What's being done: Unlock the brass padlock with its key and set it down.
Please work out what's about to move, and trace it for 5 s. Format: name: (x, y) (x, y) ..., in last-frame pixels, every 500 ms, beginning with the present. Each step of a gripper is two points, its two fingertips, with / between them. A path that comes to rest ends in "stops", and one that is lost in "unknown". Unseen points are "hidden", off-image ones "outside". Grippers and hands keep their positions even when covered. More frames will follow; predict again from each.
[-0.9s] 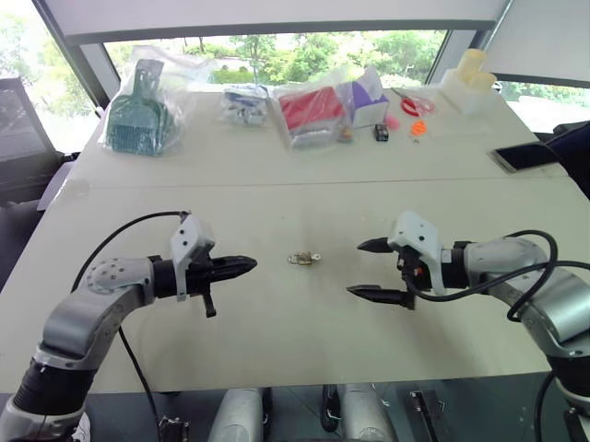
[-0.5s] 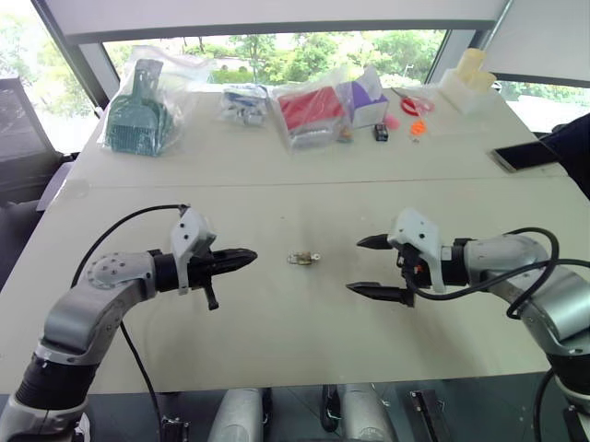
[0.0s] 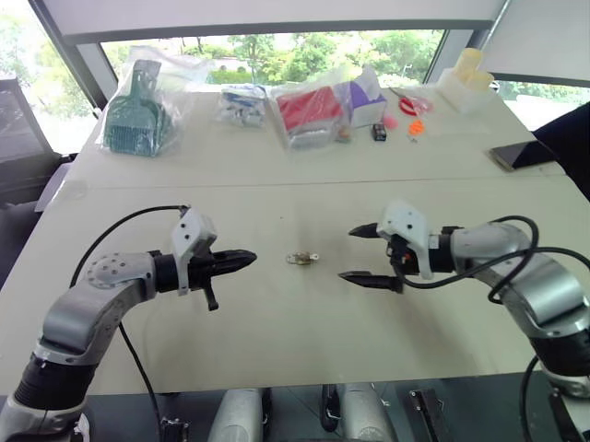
brass padlock with key: (303, 259) (303, 259) (303, 259) (303, 259) (305, 261) (282, 242) (286, 234) (290, 225) stops
left gripper: (255, 254)/(256, 257) (254, 256)/(255, 259) (267, 250)/(275, 271) (296, 243)/(302, 281) (314, 253)/(314, 270) (288, 236)/(289, 248) (292, 227)/(294, 240) (297, 219)/(299, 232) stops
right gripper: (348, 233)/(337, 274) (311, 244)/(307, 281) (322, 241)/(318, 281) (338, 244)/(327, 286) (345, 244)/(331, 285) (333, 210)/(324, 253) (319, 214)/(314, 241) (305, 218)/(304, 228) (299, 214)/(300, 227) (294, 198)/(298, 233) (291, 203)/(295, 229)

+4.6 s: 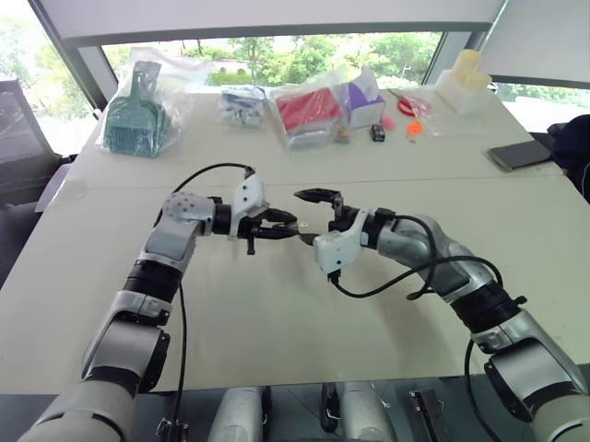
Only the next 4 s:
left gripper: (298, 219)/(300, 232) (299, 216)/(300, 229) (301, 213)/(300, 226) (280, 198)/(289, 234) (271, 205)/(277, 229) (279, 213)/(281, 220) (277, 218)/(278, 221) (267, 249)/(268, 251) (274, 226)/(275, 229)
right gripper: (293, 194)/(298, 235) (291, 205)/(294, 228) (289, 215)/(290, 221) (278, 219)/(280, 226) (288, 211)/(289, 217) (288, 211)/(289, 218) (287, 211)/(289, 218) (286, 211)/(288, 218) (283, 215)/(285, 222)

